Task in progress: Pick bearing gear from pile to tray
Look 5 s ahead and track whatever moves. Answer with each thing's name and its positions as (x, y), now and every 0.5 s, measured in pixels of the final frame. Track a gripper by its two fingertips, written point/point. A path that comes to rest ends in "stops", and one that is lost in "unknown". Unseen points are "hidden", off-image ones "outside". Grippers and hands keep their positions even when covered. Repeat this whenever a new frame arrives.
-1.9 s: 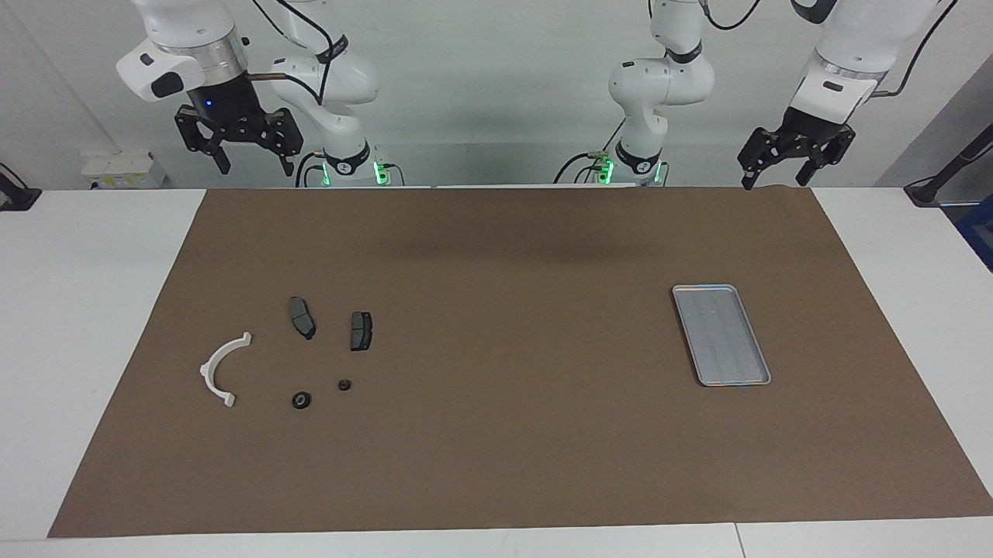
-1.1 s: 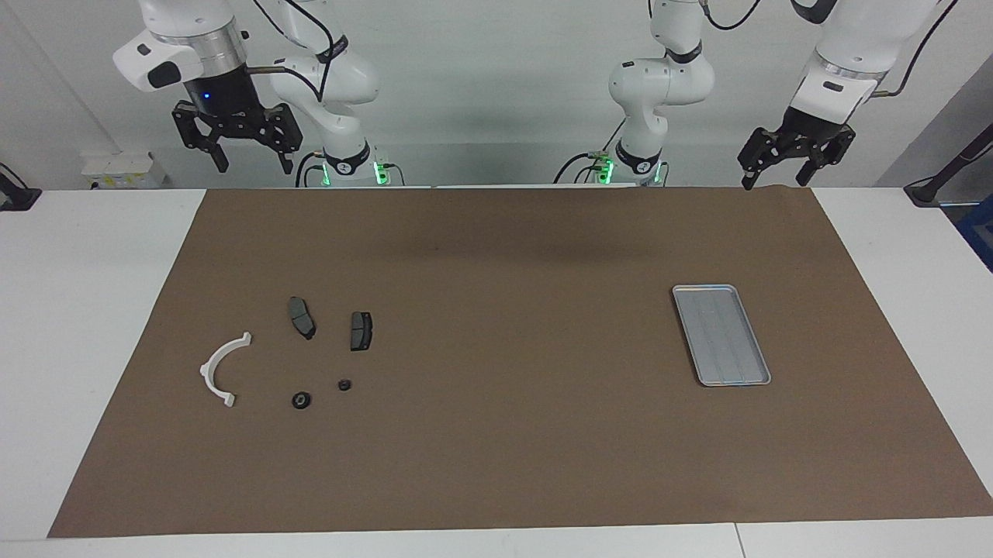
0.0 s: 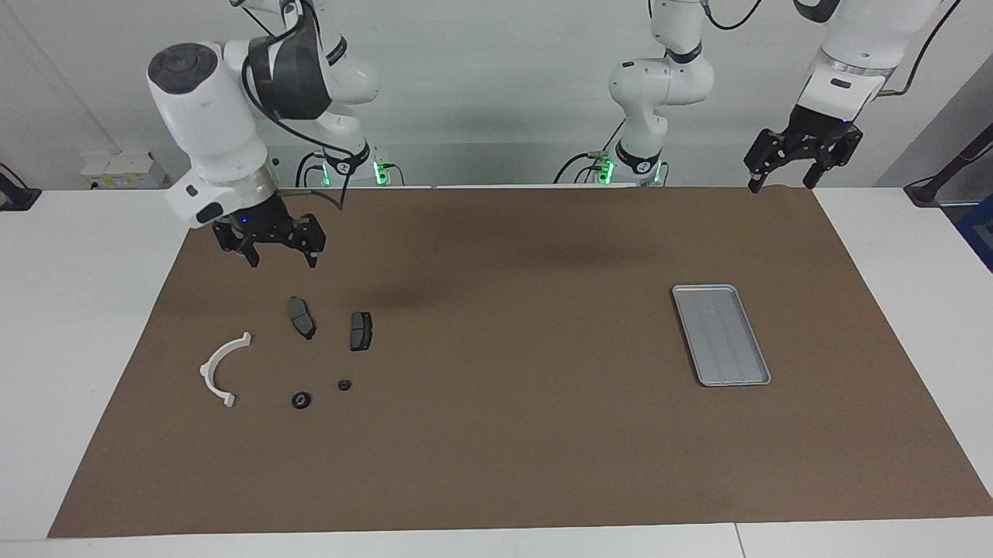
small black bearing gear: (344, 384) (344, 384) (344, 384) (344, 384) (344, 384) (343, 384) (367, 351) (448, 309) (520, 305) (532, 318) (531, 322)
robot's left gripper: (757, 188)/(807, 184) (737, 192)/(787, 186) (731, 196)/(781, 191) (726, 197)/(776, 193) (699, 211)/(748, 206) (647, 244)/(693, 238) (603, 250)/(648, 244) (604, 252)/(648, 246) (645, 259)/(690, 253) (662, 260)/(708, 254) (661, 259)/(706, 254)
robot's right gripper: (259, 265)/(312, 266) (290, 337)/(336, 342) (315, 374)/(358, 381) (320, 384)/(359, 392) (331, 388)/(352, 394) (335, 391)/(345, 393) (339, 356)/(350, 359) (447, 302)/(458, 307) (514, 299)/(524, 304) (526, 322)/(534, 327) (524, 326)/(533, 331)

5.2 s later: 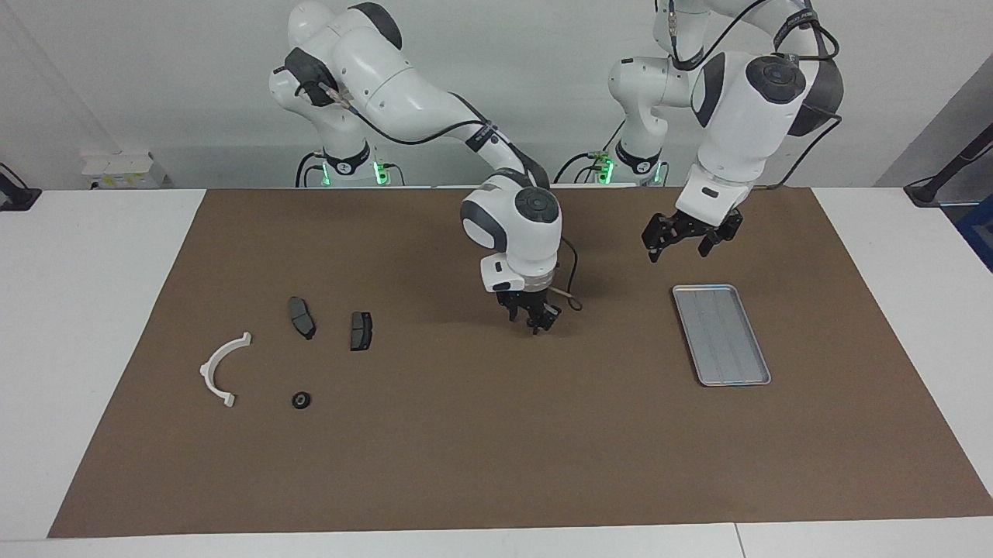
small black bearing gear: (531, 322) (531, 322) (531, 322) (531, 322) (531, 322) (531, 322) (531, 322) (531, 322) (579, 310) (690, 286) (710, 306)
large black bearing gear: (301, 400) (301, 400) (301, 400) (301, 400) (301, 400) (301, 400) (301, 400) (300, 397) (325, 371) (390, 323) (525, 314)
robot's left gripper: (656, 259)/(702, 254) (625, 262)/(670, 254) (535, 291)/(575, 280) (512, 306)/(550, 295) (514, 319)/(552, 310) (516, 324)/(554, 315) (514, 323)/(549, 315) (523, 324)/(542, 320) (578, 316)/(589, 314) (726, 292)/(738, 292) (707, 306)/(717, 306)
robot's right gripper: (516, 322)/(534, 333) (422, 328)/(463, 349) (297, 360)/(343, 373) (275, 386)/(318, 397) (278, 394)/(320, 405) (281, 396)/(322, 407) (290, 400)/(314, 406) (292, 395)/(307, 399) (309, 344)/(328, 347) (440, 303)/(455, 311) (517, 310)/(529, 319)

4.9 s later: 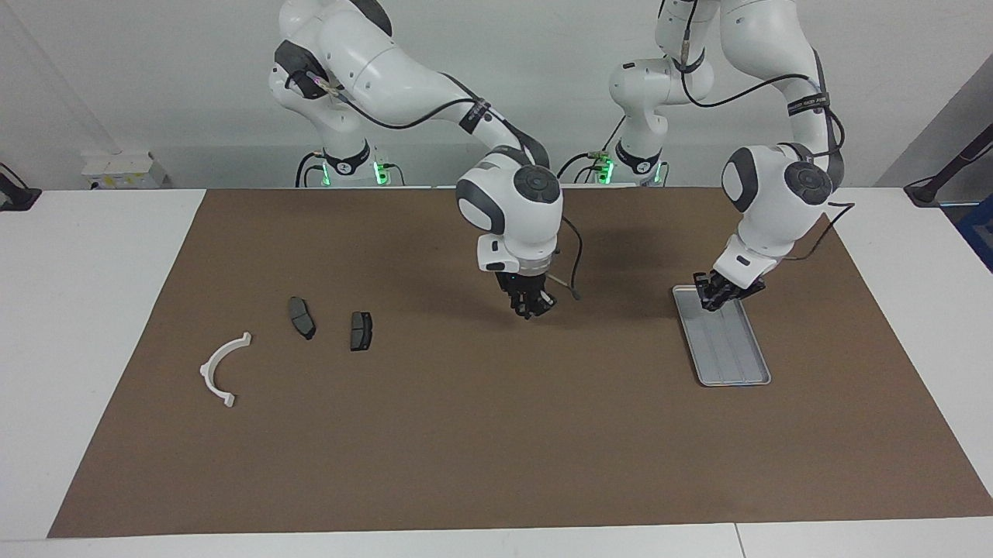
robot's left gripper: (706, 306)/(717, 306) (713, 310)/(723, 310) (704, 309)/(714, 309) (702, 309)/(712, 309) (675, 303)/(712, 301) (551, 284)/(593, 277) (522, 310)/(561, 302) (522, 321)/(561, 312) (515, 324)/(553, 316) (513, 328)/(548, 322) (535, 326)/(550, 323)
robot's right gripper: (513, 307)/(525, 316) (524, 318)/(535, 327) (515, 316)/(534, 331) (458, 326)/(490, 353) (398, 333)/(439, 353) (348, 346)/(395, 355) (278, 330)/(331, 329) (230, 243)/(288, 243) (233, 188)/(291, 187) stops

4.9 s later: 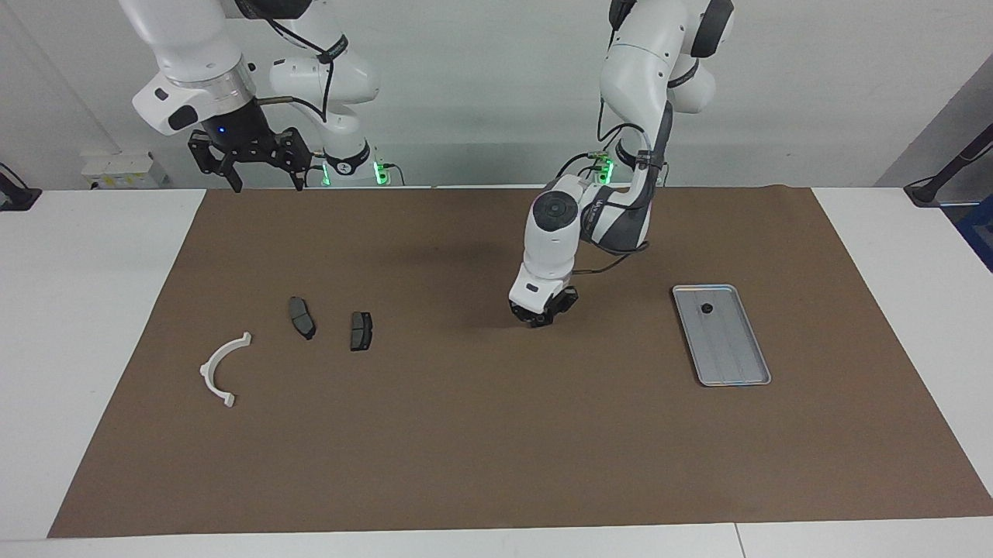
large black bearing gear: (534, 319) (595, 312) (732, 309) (722, 325) (718, 331) stops
robot's left gripper: (531, 326)/(546, 322) (649, 303)/(666, 301) (728, 316)/(744, 316) (716, 330)/(732, 331) (712, 336)/(727, 336) (710, 337)/(726, 338) (726, 303)/(768, 305) (804, 207)/(850, 196) (761, 188)/(810, 181) stops

